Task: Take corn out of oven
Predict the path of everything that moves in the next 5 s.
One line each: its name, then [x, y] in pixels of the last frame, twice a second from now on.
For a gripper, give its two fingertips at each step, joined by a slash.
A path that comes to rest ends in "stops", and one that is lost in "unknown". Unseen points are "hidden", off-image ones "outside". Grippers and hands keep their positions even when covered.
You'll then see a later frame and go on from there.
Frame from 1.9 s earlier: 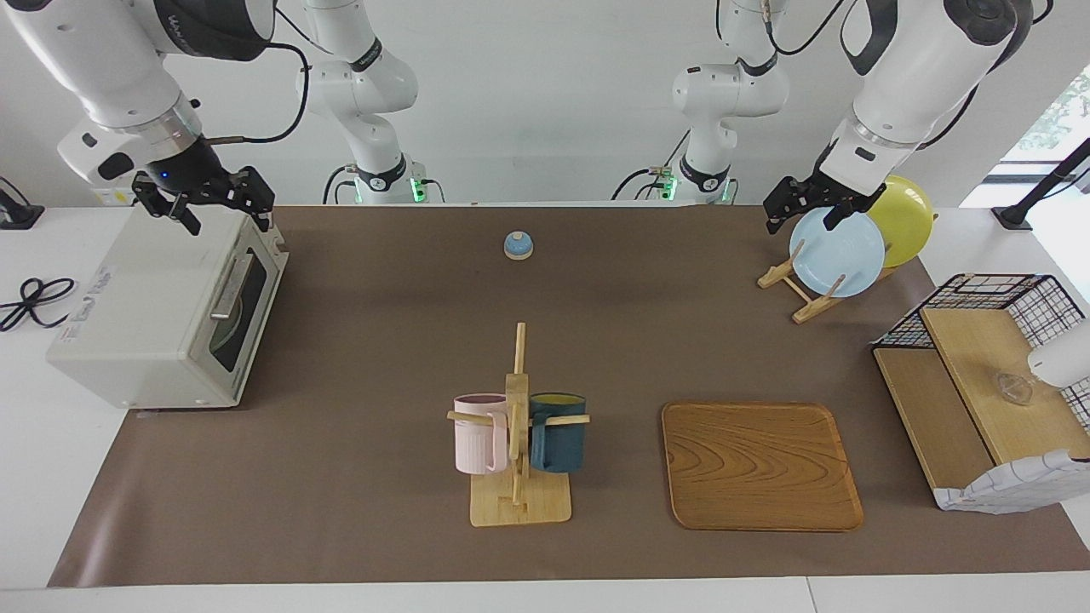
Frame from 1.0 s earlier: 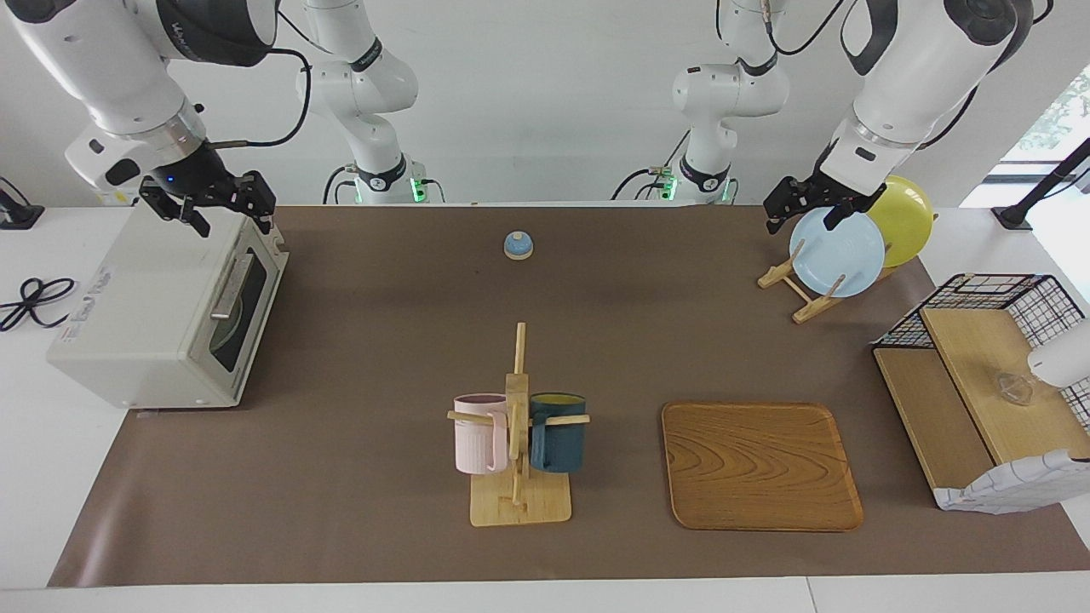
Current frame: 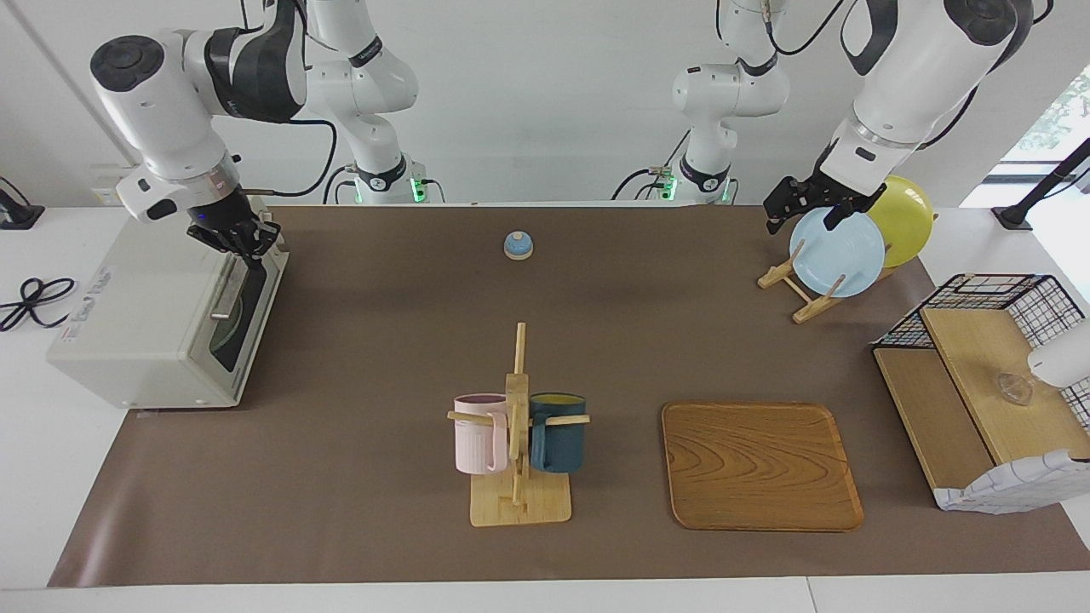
toaster oven door: [244, 313] [244, 313] [246, 313] [253, 314] [261, 315] [278, 320] [293, 330] [298, 334] stops
yellow corn cob: hidden hidden hidden hidden hidden [221, 315] [234, 316] [246, 318] stops
robot's right gripper: [254, 264]/[254, 264] [240, 271]/[241, 271] [235, 270]/[236, 270] [235, 272]/[235, 272] [267, 284]/[267, 284] [320, 319]/[320, 319] [338, 334]/[338, 334] [345, 342]/[346, 342] [357, 338]/[358, 338] [286, 309]/[300, 309] [289, 315]/[303, 315]

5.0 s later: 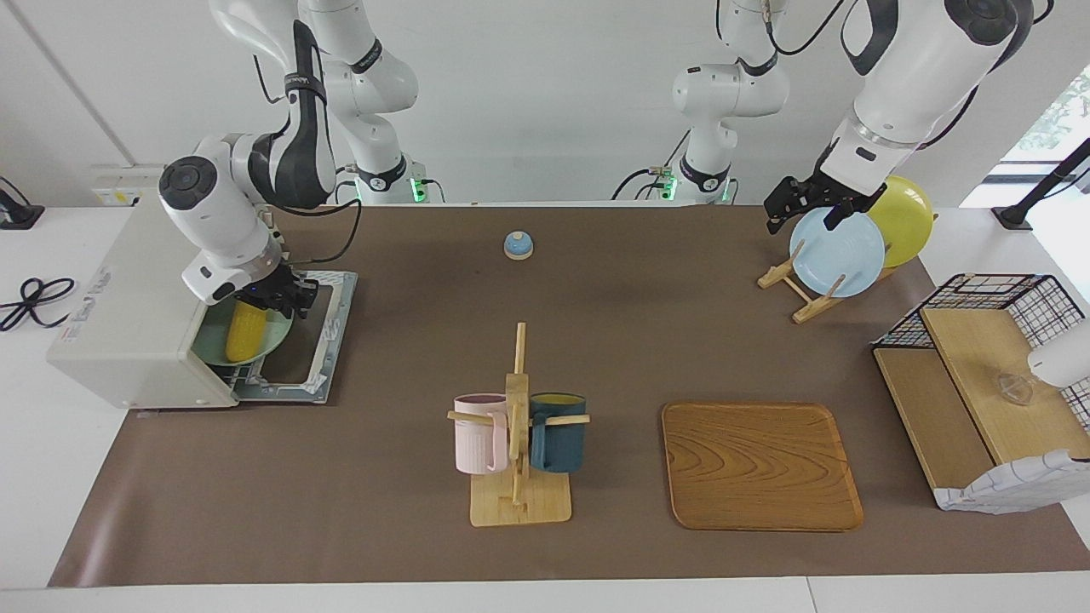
light green plate: [242, 327] [242, 327] [242, 327] [336, 320] [453, 319] [525, 326] [535, 329] stops
yellow corn cob: [249, 318] [249, 318] [250, 320] [324, 317] [435, 317] [511, 320] [534, 322] [545, 325] stops
robot's left gripper: [778, 228]/[831, 223] [778, 228]/[831, 223] [778, 228]/[831, 223] [778, 228]/[831, 223] [778, 228]/[831, 223] [778, 228]/[831, 223] [778, 228]/[831, 223] [777, 227]/[829, 223] [752, 226]/[807, 225] [646, 237]/[699, 246] [589, 265]/[638, 277]
robot's right gripper: [289, 315]/[303, 315] [285, 318]/[299, 317] [291, 319]/[296, 318] [351, 315]/[352, 315] [507, 306]/[508, 306] [576, 326]/[577, 326] [576, 335]/[584, 337] [505, 321]/[506, 321] [382, 334]/[383, 334] [348, 340]/[348, 340] [344, 344]/[344, 344]

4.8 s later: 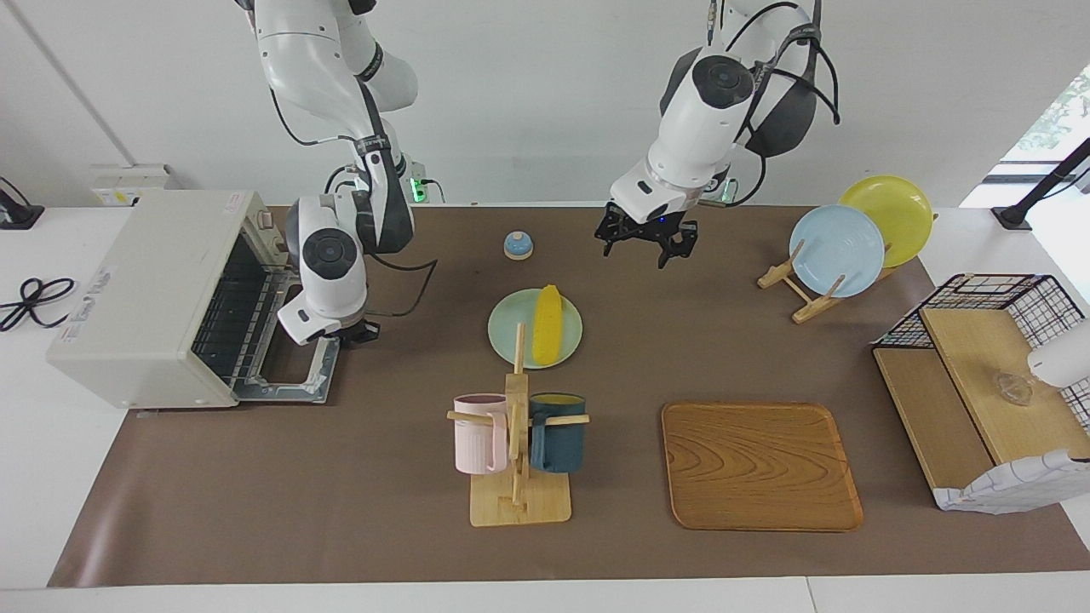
toaster oven door: [300, 335] [278, 324] [257, 313] [244, 313] stops
yellow corn cob: [545, 325] [545, 325] [545, 325] [545, 325] [545, 325] [545, 325] [567, 332] [666, 370] [755, 431] [775, 456] [771, 468]
robot's left gripper: [609, 253]/[660, 264] [562, 273]/[610, 287] [526, 291]/[570, 306] [521, 310]/[564, 322] [522, 318]/[565, 328] [523, 321]/[562, 329] [536, 325]/[562, 329] [654, 367]/[683, 366] [745, 434]/[774, 432] [766, 458]/[795, 456] [756, 468]/[785, 466]
robot's right gripper: [344, 344]/[345, 344] [339, 335]/[339, 335] [279, 298]/[279, 298] [235, 287]/[236, 287] [236, 272]/[238, 272] [238, 246]/[276, 245] [229, 243]/[288, 241] [233, 244]/[292, 241] [226, 243]/[286, 241] [213, 223]/[276, 223] [216, 226]/[278, 227]

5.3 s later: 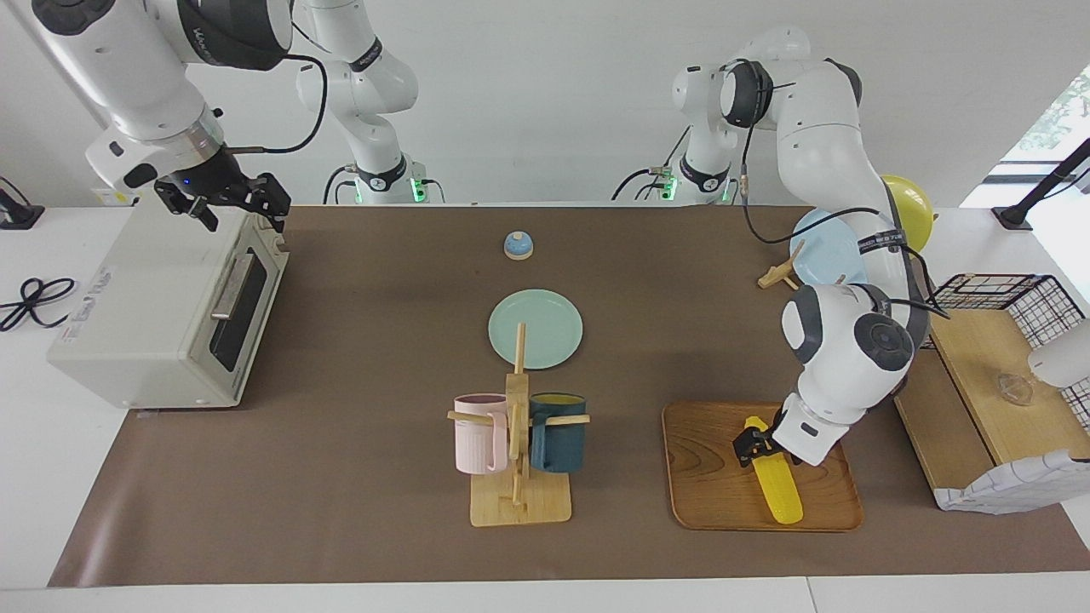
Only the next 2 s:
robot's left gripper: [749, 462]/[797, 458] [776, 402]/[829, 398] [788, 298]/[841, 291] [770, 237]/[821, 231] [770, 234]/[822, 229]

